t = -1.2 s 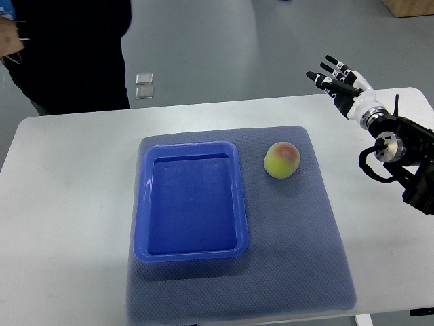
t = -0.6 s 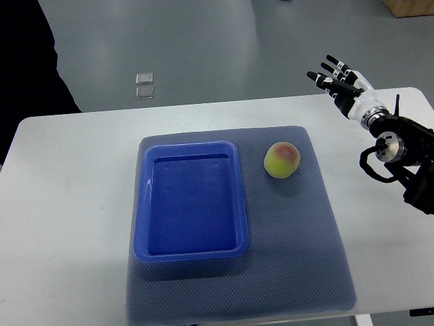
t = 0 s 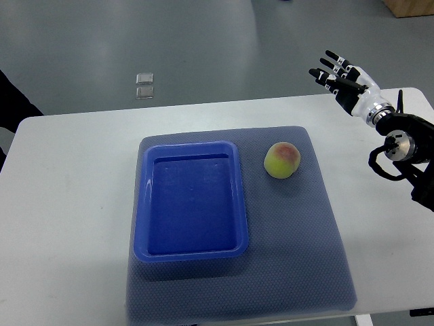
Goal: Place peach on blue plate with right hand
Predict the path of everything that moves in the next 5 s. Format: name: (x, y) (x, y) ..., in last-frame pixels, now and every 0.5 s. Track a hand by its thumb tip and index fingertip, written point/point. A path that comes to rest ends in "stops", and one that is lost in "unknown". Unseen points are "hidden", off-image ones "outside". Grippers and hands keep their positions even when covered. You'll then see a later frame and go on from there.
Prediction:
yellow-red peach: (282, 160) (282, 160) (282, 160) (282, 160) (282, 160) (282, 160) (281, 159) (278, 155) (268, 144) (230, 160) (192, 180)
white and black robot hand: (310, 71)/(326, 52) (311, 75)/(327, 57) (293, 83)/(299, 53) (282, 107)/(270, 69) (287, 146)/(252, 110) (294, 167)/(254, 138) (292, 174)/(254, 149) (288, 169)/(256, 148) (278, 158)/(250, 139) (244, 173)/(208, 153) (212, 193)/(166, 171)

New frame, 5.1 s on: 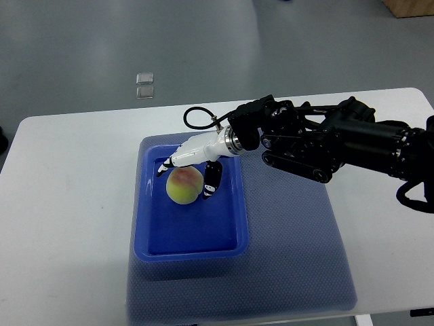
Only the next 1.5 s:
white and black robot hand: (205, 197)/(158, 175) (235, 153)/(213, 129) (265, 109)/(268, 83) (289, 73)/(313, 47)

